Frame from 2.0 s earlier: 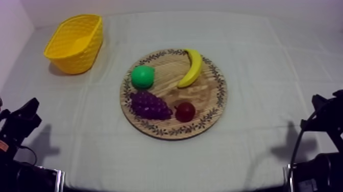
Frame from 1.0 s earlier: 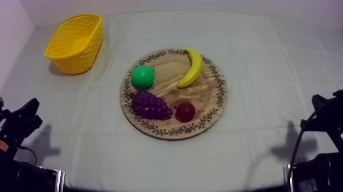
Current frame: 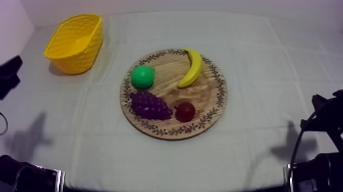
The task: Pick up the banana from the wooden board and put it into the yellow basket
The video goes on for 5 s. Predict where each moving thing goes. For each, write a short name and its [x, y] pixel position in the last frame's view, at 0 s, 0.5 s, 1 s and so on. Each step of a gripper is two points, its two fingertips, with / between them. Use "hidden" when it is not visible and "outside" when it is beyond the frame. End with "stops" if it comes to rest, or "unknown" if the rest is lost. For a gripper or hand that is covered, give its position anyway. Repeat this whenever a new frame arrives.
robot's left gripper: [21, 61]/[21, 61] [34, 3]/[34, 3] outside [144, 3]/[144, 3] [167, 31]/[167, 31] [170, 53]/[170, 53] [161, 49]/[185, 57] [167, 50]/[190, 58] [175, 56]/[199, 62] [186, 60]/[208, 67] [187, 65]/[205, 70]

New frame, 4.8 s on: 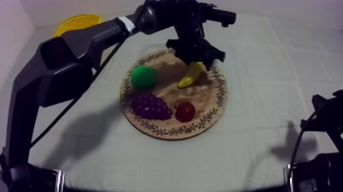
yellow banana: [194, 69] [196, 68] [191, 63] [154, 52] [98, 37] [66, 32] [69, 40] [73, 49] [74, 52] stops
robot's left gripper: [187, 62]/[207, 69] [191, 65]/[204, 69] [188, 64]/[198, 67] [157, 21]/[168, 23] [78, 9]/[88, 8] [67, 34]/[77, 32] [75, 37]/[87, 36] [78, 33]/[84, 33] [72, 33]/[72, 33] [46, 50]/[46, 50] [37, 91]/[38, 91]

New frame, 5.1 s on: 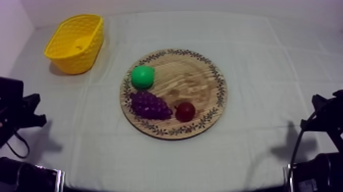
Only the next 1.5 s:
robot's left gripper: [38, 97]/[38, 97] [39, 106]/[39, 106] [38, 102]/[38, 102] [38, 102]/[38, 102]

